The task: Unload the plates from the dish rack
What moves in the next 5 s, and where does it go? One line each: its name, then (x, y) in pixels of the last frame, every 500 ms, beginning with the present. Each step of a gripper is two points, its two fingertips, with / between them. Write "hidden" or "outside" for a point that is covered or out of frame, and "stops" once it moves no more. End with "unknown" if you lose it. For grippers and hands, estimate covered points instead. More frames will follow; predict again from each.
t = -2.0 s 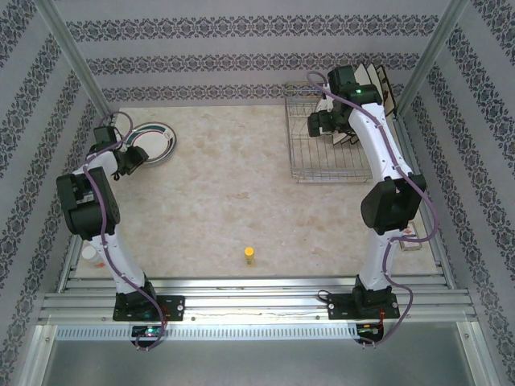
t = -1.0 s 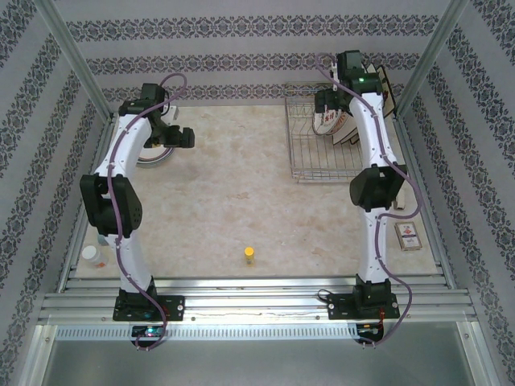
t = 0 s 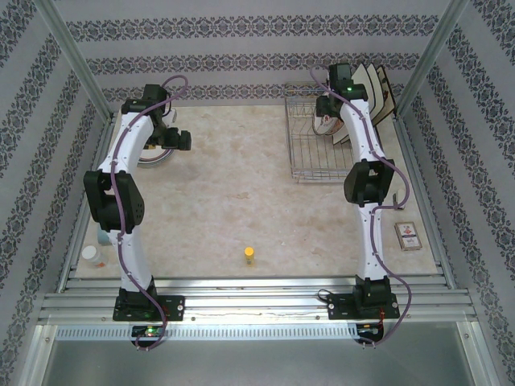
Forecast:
round plate with red characters: (328, 113) (328, 111) (332, 105) (330, 96) (308, 119) (286, 127) (263, 133) (242, 129) (243, 125) (228, 122) (197, 121)
robot's left gripper: (156, 147)/(184, 149) (155, 147)/(183, 149) (155, 148)/(183, 149) (157, 152)/(184, 154) (156, 152)/(184, 154) (161, 153)/(188, 153) (203, 135)/(217, 128) (217, 131)/(226, 124) (223, 131)/(223, 130) (221, 129)/(221, 128) (182, 130)/(183, 130)
robot's right gripper: (324, 110)/(341, 110) (332, 106)/(334, 107) (335, 106)/(336, 106) (341, 92)/(342, 92) (326, 117)/(327, 117) (298, 137)/(298, 137) (285, 138)/(285, 138) (264, 131)/(265, 131) (264, 127)/(264, 127) (268, 117)/(282, 127) (318, 134)/(346, 136)

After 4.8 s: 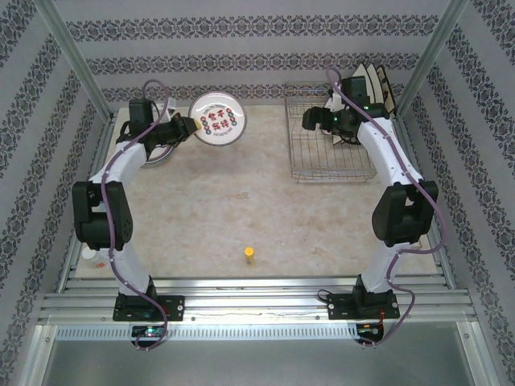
round plate with red characters: (217, 119) (158, 124) (145, 137) (145, 142) (148, 143) stops
robot's left gripper: (199, 126)/(199, 126) (144, 138)/(144, 137) (134, 148)/(134, 148) (136, 153)/(136, 152) (139, 156)/(139, 154) (136, 159)/(140, 150) (128, 157)/(143, 144) (149, 143)/(177, 140) (157, 156)/(184, 156) stops
robot's right gripper: (307, 123)/(333, 128) (325, 142)/(354, 142) (325, 145)/(354, 144) (325, 145)/(354, 144) (325, 146)/(354, 145) (325, 145)/(354, 144) (324, 143)/(353, 142) (324, 118)/(353, 116) (330, 98)/(359, 97) (332, 108)/(356, 108) (337, 107)/(346, 107)

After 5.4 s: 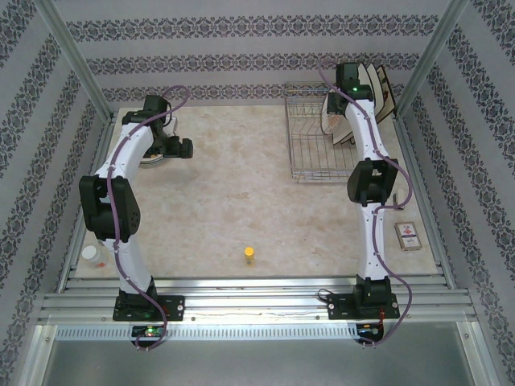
round plate with orange sunburst: (334, 109) (342, 101) (323, 92) (293, 133) (277, 138) (254, 131) (241, 125) (240, 124) (222, 127) (178, 138) (155, 141)
robot's left gripper: (159, 155)/(186, 156) (160, 158)/(187, 159) (161, 159)/(188, 160) (162, 157)/(189, 158) (181, 155)/(204, 150) (209, 130)/(221, 121) (221, 131)/(226, 126) (223, 129)/(224, 129) (208, 134)/(209, 134) (164, 142)/(165, 142) (141, 151)/(141, 151)
robot's right gripper: (341, 107)/(342, 107) (350, 97)/(350, 97) (337, 90)/(338, 90) (311, 135)/(311, 136) (296, 142)/(296, 142) (274, 127)/(274, 128) (261, 125)/(261, 125) (258, 120)/(263, 127) (286, 116)/(309, 123) (331, 144)/(361, 142) (337, 146)/(367, 144)

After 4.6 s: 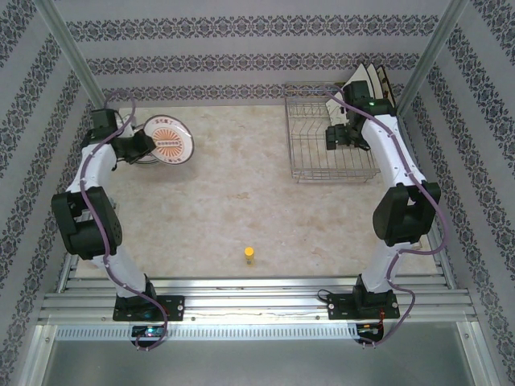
round plate with orange sunburst: (168, 140) (151, 142) (146, 142) (141, 143) (142, 144) stops
robot's left gripper: (154, 146)/(155, 146) (140, 152)/(140, 151) (134, 149)/(134, 148) (136, 157)/(136, 156) (137, 156)/(138, 150) (138, 161)/(143, 148) (134, 166)/(150, 151) (142, 130)/(170, 126) (158, 152)/(186, 153) (159, 156)/(186, 158) (159, 155)/(186, 157)
robot's right gripper: (335, 145)/(365, 143) (337, 146)/(367, 144) (337, 147)/(367, 144) (333, 148)/(363, 144) (333, 149)/(363, 145) (332, 149)/(362, 145) (333, 148)/(362, 145) (343, 137)/(374, 136) (354, 105)/(384, 106) (350, 104)/(377, 105) (349, 103)/(376, 104)

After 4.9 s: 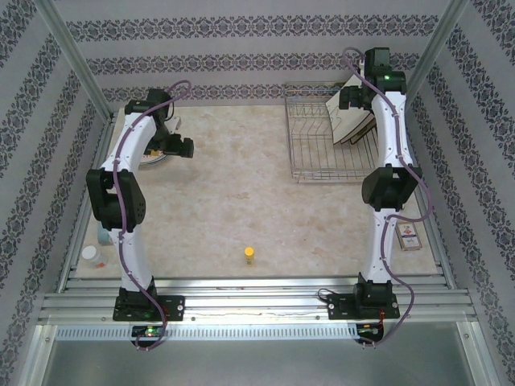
white square plate with black rim: (350, 105) (350, 105) (350, 105) (350, 105) (350, 105) (348, 103) (347, 102) (346, 102) (348, 101) (349, 93) (339, 76)
robot's right gripper: (349, 104)/(375, 104) (349, 97)/(376, 98) (357, 93)/(384, 95) (352, 98)/(377, 101) (353, 99)/(371, 101) (359, 98)/(369, 99) (362, 97)/(365, 98) (359, 96)/(361, 96) (360, 97)/(362, 97) (372, 84)/(374, 84) (360, 73)/(362, 73)

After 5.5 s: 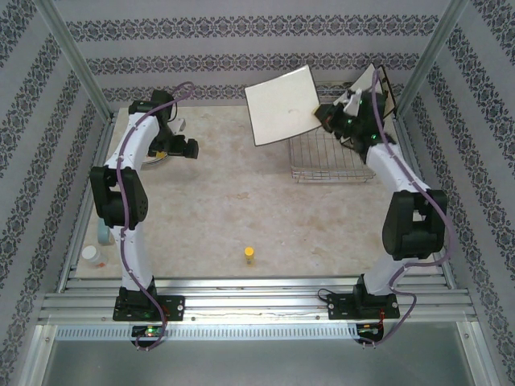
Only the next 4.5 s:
white square plate with black rim: (283, 106) (259, 121) (253, 122) (245, 124) (241, 122) (239, 125) (237, 127) (229, 129) (223, 127) (227, 121)
robot's left gripper: (165, 157)/(191, 158) (179, 154)/(203, 152) (201, 145)/(216, 136) (207, 135)/(217, 127) (214, 136)/(219, 131) (217, 132)/(218, 131) (218, 138)/(219, 137) (211, 140)/(211, 139) (209, 142)/(210, 141) (217, 141)/(218, 141)
robot's right gripper: (314, 110)/(314, 112) (292, 130)/(292, 131) (289, 129)/(289, 130) (276, 132)/(276, 133) (270, 130)/(271, 131) (269, 127)/(269, 132) (268, 121)/(274, 137) (294, 109)/(315, 119) (338, 134)/(369, 136) (343, 137)/(374, 137)

